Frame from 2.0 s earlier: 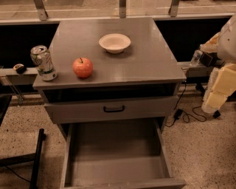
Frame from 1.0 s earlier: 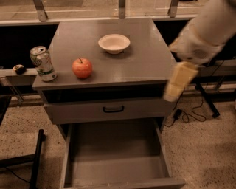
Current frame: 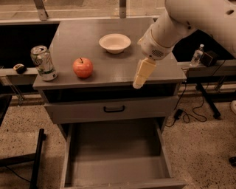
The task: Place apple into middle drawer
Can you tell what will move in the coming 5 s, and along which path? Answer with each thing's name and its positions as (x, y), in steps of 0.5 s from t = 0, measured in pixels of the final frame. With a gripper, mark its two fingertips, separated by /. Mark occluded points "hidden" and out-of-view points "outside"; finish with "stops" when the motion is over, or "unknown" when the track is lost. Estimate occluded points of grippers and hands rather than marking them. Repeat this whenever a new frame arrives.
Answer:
red apple: (83, 68) (83, 68) (83, 68) (83, 68) (83, 68) (83, 68) (83, 68) (83, 66) (90, 63) (101, 70) (118, 94)
robot gripper with yellow fingers: (136, 86)/(138, 43) (121, 84)/(125, 43) (105, 82)/(111, 43) (93, 80)/(101, 44) (88, 81)/(96, 45) (82, 82)/(89, 49) (74, 83)/(79, 57) (74, 79)/(81, 57) (82, 75)/(87, 54) (94, 84)/(98, 60) (109, 109)/(114, 82)

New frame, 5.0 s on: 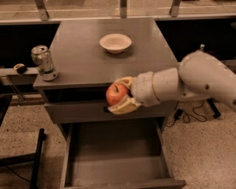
red apple: (118, 94) (125, 99) (127, 108) (126, 118) (125, 128) (117, 137) (115, 139) (110, 150) (105, 159) (105, 162) (104, 162)
robot gripper with yellow fingers: (109, 109)/(114, 82) (117, 113)/(120, 88) (119, 120)/(122, 97) (118, 129)/(122, 108) (118, 138)/(121, 119) (111, 147)/(114, 128) (109, 149)/(112, 130) (105, 161)/(106, 142) (102, 169)/(102, 150) (101, 172)/(101, 153) (101, 174)/(100, 154)

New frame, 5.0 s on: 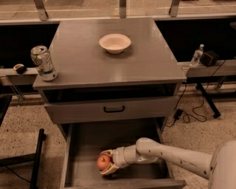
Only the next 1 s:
robot gripper with yellow fingers: (101, 174)/(100, 154) (103, 177)/(101, 150) (109, 181)/(106, 141)

